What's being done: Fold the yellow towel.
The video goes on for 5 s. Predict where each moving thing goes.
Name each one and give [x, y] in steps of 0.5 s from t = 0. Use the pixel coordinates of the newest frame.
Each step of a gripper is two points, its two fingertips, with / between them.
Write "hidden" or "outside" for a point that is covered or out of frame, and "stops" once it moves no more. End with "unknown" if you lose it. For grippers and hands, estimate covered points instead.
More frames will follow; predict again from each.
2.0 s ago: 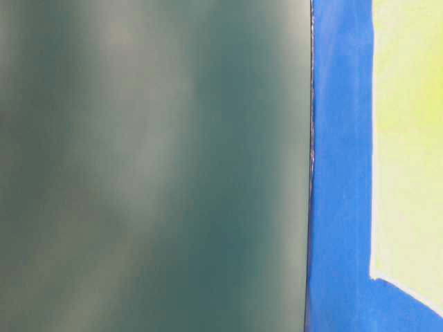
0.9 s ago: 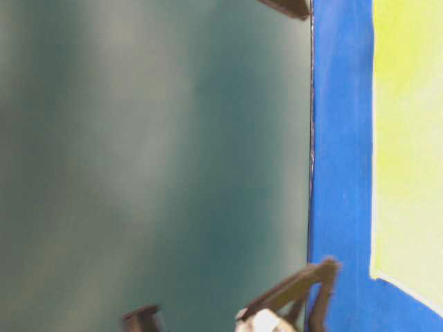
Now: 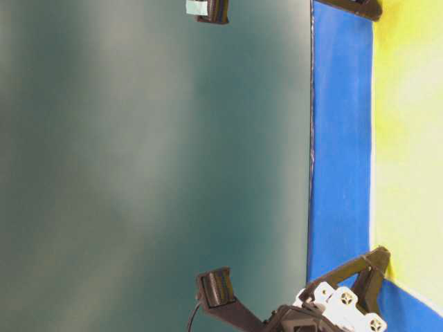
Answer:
yellow towel: [408, 149] [404, 152] [397, 147] [402, 146] [428, 147] [440, 152] [441, 152] [441, 144] [442, 121] hidden [410, 173]
left gripper: [381, 248]/[388, 254] [358, 251]/[364, 256] [359, 254]/[365, 259] [374, 288]/[382, 293] [416, 321]/[426, 326] outside [401, 308]/[429, 331] [412, 297]/[435, 314] [438, 293]/[442, 303] [442, 305]/[442, 314] [406, 309]/[409, 318]
right gripper: [376, 19]/[381, 14] [366, 12]/[370, 8] [341, 14]/[346, 10] [328, 5]/[334, 1] outside outside outside outside outside outside outside

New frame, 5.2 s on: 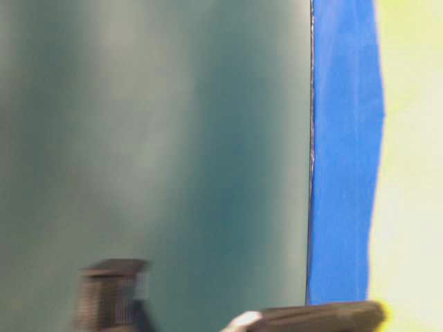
yellow towel: [410, 173] [391, 135] [372, 97] [356, 66] hidden hidden [400, 76] [400, 78] [403, 86] [406, 91] [406, 91]
left gripper: [379, 307]/[383, 315] [354, 217]/[360, 226] [329, 126]/[338, 136] [309, 53]/[320, 64] outside outside [442, 121]/[442, 135] [442, 108]/[442, 123] [442, 129]/[442, 146] [331, 193]/[336, 216] [207, 239]/[218, 268]
right gripper: outside outside outside [231, 68]/[235, 63] outside outside [314, 118]/[318, 113] [314, 122]/[318, 117] [312, 127]/[318, 121] [257, 84]/[262, 79] [196, 35]/[202, 30]

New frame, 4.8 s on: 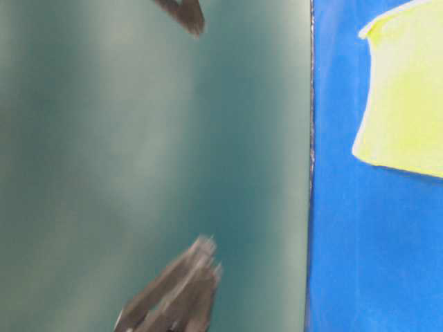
yellow towel: [406, 91] [406, 91] [406, 91] [406, 91] [405, 92] [404, 95] [403, 95] [385, 93] [383, 91] [416, 83] [430, 89]
left gripper: [207, 239]/[218, 268] outside outside [256, 222]/[266, 227] [342, 160]/[349, 165] [376, 142]/[381, 146] [373, 148]/[377, 153] [342, 153]/[347, 158] [348, 157]/[353, 163] [432, 160]/[438, 168] [430, 189]/[431, 201]
right gripper: [196, 35]/[202, 30] outside outside [269, 7]/[275, 5] [353, 36]/[359, 31] [381, 49]/[386, 43] [377, 48]/[382, 42] [331, 44]/[336, 39] [323, 35]/[328, 30] outside outside

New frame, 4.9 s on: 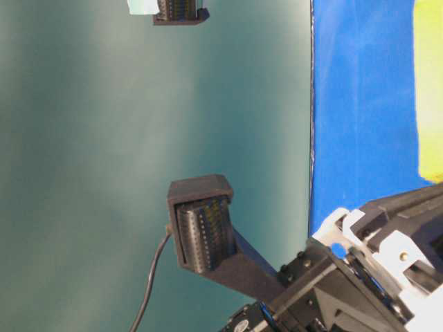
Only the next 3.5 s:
left gripper: [442, 183]/[442, 194] [360, 227]/[364, 239] [277, 272]/[285, 284] [187, 328]/[195, 331] outside outside outside outside

